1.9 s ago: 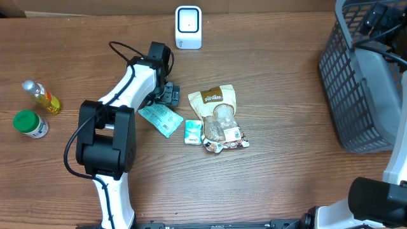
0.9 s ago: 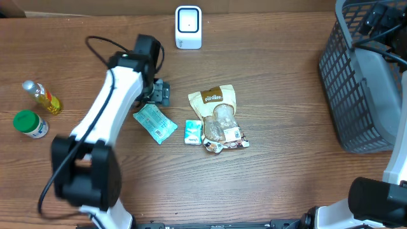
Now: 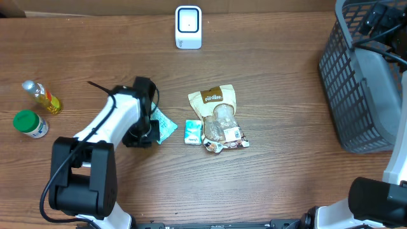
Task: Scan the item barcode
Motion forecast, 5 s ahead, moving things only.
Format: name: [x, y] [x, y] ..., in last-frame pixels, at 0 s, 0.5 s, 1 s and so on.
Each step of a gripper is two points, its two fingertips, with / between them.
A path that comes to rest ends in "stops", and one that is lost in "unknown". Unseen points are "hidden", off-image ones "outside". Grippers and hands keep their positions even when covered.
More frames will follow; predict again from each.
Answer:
teal wipes packet: [156, 122] [158, 122] [158, 120] [157, 118] [156, 116] [156, 116] [156, 116] [159, 114] [162, 113] [163, 110] [163, 106]
robot's left gripper: [145, 147]/[146, 147] [160, 134]/[161, 134] [173, 121]/[175, 120] [124, 112]/[144, 104] [126, 116]/[145, 111] [131, 118]/[147, 114] [143, 118]/[151, 116] [145, 116]/[146, 115] [150, 115]/[151, 115] [156, 111]/[156, 110] [153, 106]/[153, 106]

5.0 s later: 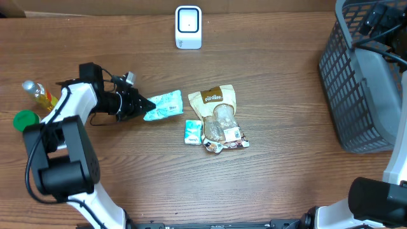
teal wipes packet: [163, 106] [142, 59] [163, 10] [160, 3] [170, 5] hidden [188, 4] [188, 8] [189, 13] [184, 10] [179, 5]
robot's left gripper: [153, 106]/[153, 106] [128, 57]/[129, 57] [144, 9]/[145, 9] [155, 7]/[156, 7] [164, 11]/[164, 11] outside [190, 2]/[191, 2] [188, 5]/[188, 5] [192, 12]/[192, 13] [184, 10]/[184, 10] [166, 6]/[166, 6]

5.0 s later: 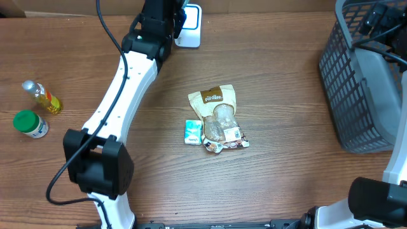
teal wipes packet: [179, 5] [188, 27] hidden [132, 42] [96, 76] [90, 75] [80, 84] [79, 92] stops
robot's left gripper: [166, 6]/[166, 6] [176, 31]/[176, 31] [169, 34]/[170, 34] [111, 54]/[111, 54] [86, 83]/[86, 83] [81, 78]/[81, 78] [63, 88]/[71, 77] [59, 91]/[80, 74] [111, 96]/[133, 85] [138, 101]/[161, 96] [143, 100]/[167, 96]

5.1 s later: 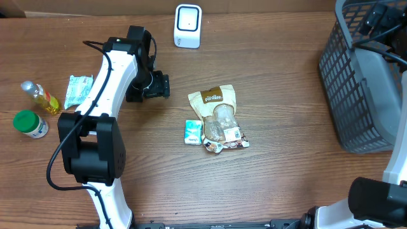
small teal tissue pack: [193, 132] [193, 132] [193, 132] [193, 132] [193, 132] [193, 132] [194, 133] [194, 133] [194, 133] [193, 134] [185, 133]
robot's left gripper: [143, 100]/[167, 96] [143, 101]/[168, 96] [143, 101]/[168, 96] [143, 102]/[168, 97] [143, 101]/[168, 97] [143, 104]/[168, 99] [167, 115]/[182, 114] [179, 138]/[190, 138] [179, 138]/[189, 138] [176, 134]/[191, 134] [177, 133]/[194, 132]

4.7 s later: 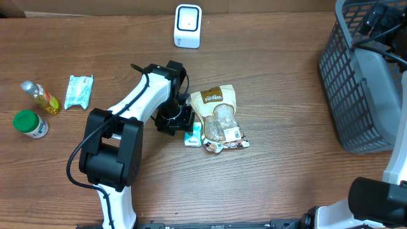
small teal tissue pack: [193, 134] [180, 131] [167, 129] [157, 127] [160, 126] stops
robot's left gripper: [174, 134]/[192, 134] [181, 131]/[193, 131] [172, 136]/[173, 136] [147, 123]/[160, 121] [157, 119]/[171, 117] [153, 122]/[176, 119] [155, 121]/[181, 118] [153, 122]/[174, 120] [144, 121]/[163, 118] [147, 120]/[163, 119] [153, 123]/[164, 122]

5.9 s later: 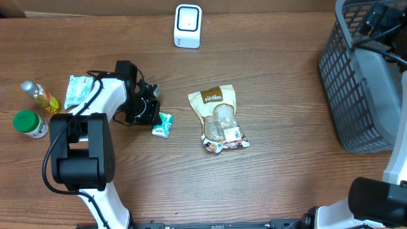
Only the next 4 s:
small teal tissue pack: [162, 125] [170, 119] [181, 109] [189, 110] [193, 119] [195, 121] stops
robot's left gripper: [159, 123]/[160, 123] [174, 118]/[174, 118] [179, 103]/[179, 103] [186, 107]/[186, 107] [191, 118]/[191, 118] stops

